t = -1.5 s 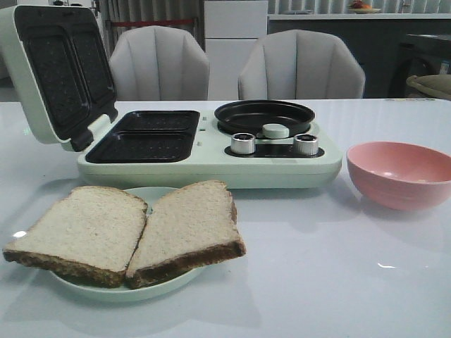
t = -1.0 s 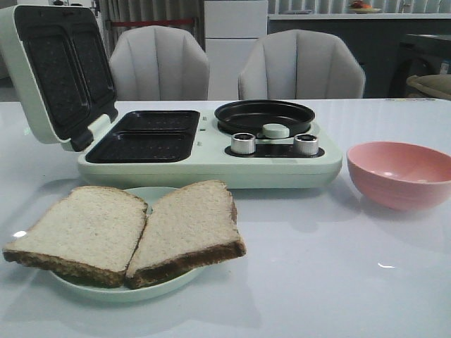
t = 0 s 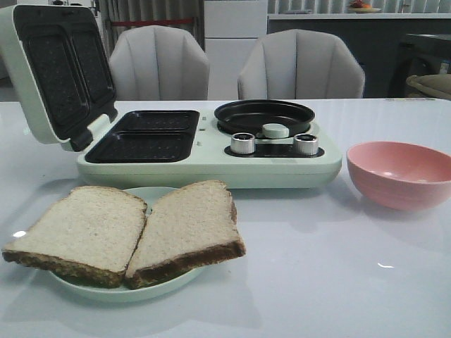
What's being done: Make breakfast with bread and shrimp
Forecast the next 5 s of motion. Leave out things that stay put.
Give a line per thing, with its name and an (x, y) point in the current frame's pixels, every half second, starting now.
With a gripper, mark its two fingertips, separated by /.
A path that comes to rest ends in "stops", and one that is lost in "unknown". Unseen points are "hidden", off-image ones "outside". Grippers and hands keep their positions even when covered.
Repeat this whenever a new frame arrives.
robot's left gripper: outside outside outside outside outside outside (17, 213)/(1, 281) (28, 216)/(12, 283) (39, 237)/(18, 303) (43, 238)/(22, 297) (38, 257)/(31, 275)

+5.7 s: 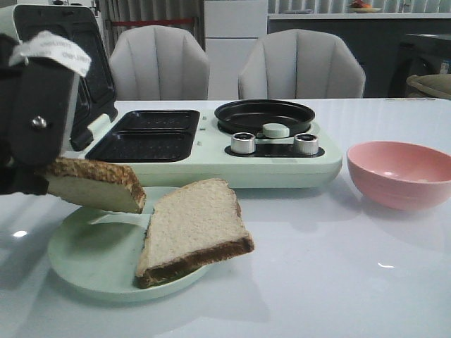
bread slice: (86, 184) (128, 76) (145, 26) (158, 63) (160, 96) (157, 110) (157, 112) (159, 114) (160, 116) stops
robot's left gripper: (32, 174)/(28, 191) (73, 55)/(73, 70) (102, 5)/(105, 17) (129, 50)/(131, 60) (135, 98)/(135, 107) (130, 113)/(131, 121) (134, 116)/(135, 129) (132, 102)/(136, 132) (133, 96)/(140, 128) (114, 71)/(125, 105) outside/(94, 0)

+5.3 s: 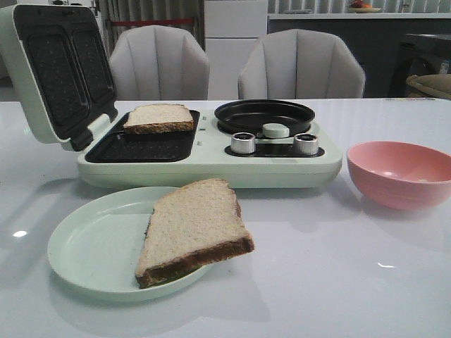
robot's right gripper: outside outside outside outside outside outside outside (296, 124)/(337, 144) (231, 172)/(267, 190) (206, 189)/(239, 209) (198, 196)/(223, 213)

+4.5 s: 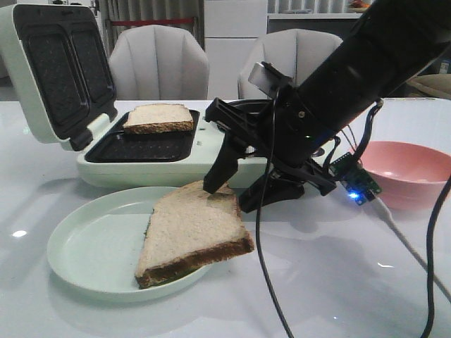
bread slice: (194, 232) (190, 233) (190, 200) (160, 124) (138, 105) (137, 121) (142, 128) (144, 134) stops
robot's right gripper: (206, 190)/(238, 210) (198, 196)/(222, 212) (187, 147)/(205, 160) (175, 43)/(189, 59) (154, 67)/(166, 80) (150, 88)/(164, 101) (145, 96)/(174, 112) (150, 95)/(179, 94) (201, 38)/(231, 35) outside outside

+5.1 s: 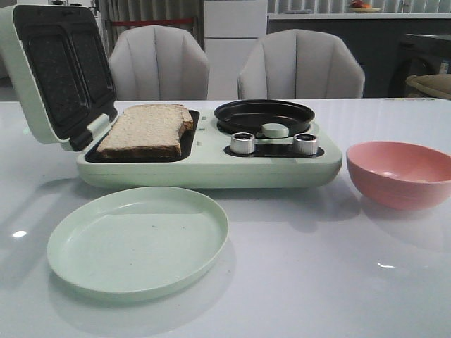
mint green sandwich maker lid: (58, 75) (58, 75) (58, 75) (58, 75) (58, 75) (58, 75) (58, 75) (58, 75) (58, 75) (69, 76) (115, 89)
robot's left gripper: outside outside outside outside outside outside outside outside outside (31, 57)/(46, 31) (138, 52)/(148, 33)

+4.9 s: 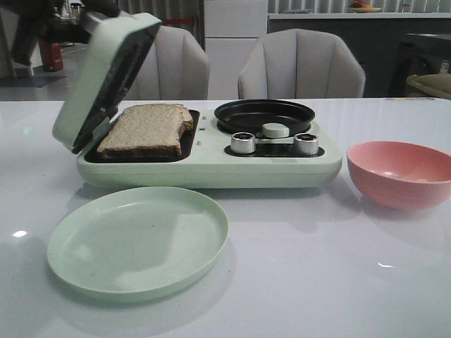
mint green sandwich maker lid: (105, 80) (141, 114) stops
robot's left gripper: (112, 43)/(121, 23) (186, 95)/(202, 84) (172, 79)/(187, 71) outside outside outside outside outside outside outside outside

